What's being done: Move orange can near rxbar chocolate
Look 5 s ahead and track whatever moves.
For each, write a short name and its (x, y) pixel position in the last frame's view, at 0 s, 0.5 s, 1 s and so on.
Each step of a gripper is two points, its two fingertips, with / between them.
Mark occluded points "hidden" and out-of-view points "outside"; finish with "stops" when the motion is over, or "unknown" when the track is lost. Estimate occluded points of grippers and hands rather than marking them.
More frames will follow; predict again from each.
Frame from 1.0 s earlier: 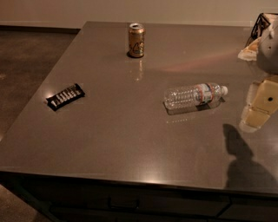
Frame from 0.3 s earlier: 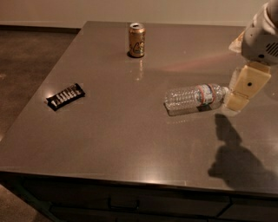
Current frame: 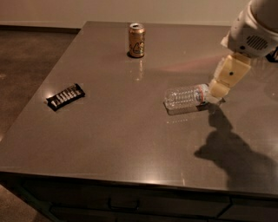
orange soda can: (137, 40) (137, 40) (137, 40) (137, 40) (137, 40) (137, 40) (137, 40) (137, 40) (137, 40) (135, 41) (131, 42)
robot gripper: (212, 101)/(215, 77) (189, 83)/(195, 64) (176, 71)/(183, 55) (163, 61)/(171, 47) (150, 54)/(157, 41) (139, 50)/(146, 38) (133, 49)/(140, 36) (126, 47)/(133, 35) (120, 46)/(129, 34) (117, 45)/(127, 34) (121, 42)/(126, 36)

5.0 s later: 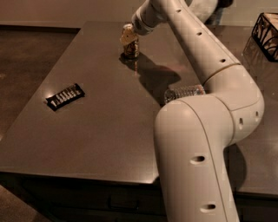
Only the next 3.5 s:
orange soda can: (131, 42) (119, 44) (107, 47) (98, 56) (93, 63) (92, 66) (91, 68) (91, 69)
robot gripper: (121, 42)/(126, 36) (110, 46)/(114, 39) (98, 49)/(103, 42) (90, 61)/(94, 52) (85, 69)/(90, 59) (84, 74)/(90, 59) (83, 80)/(90, 60) (82, 83)/(89, 60)

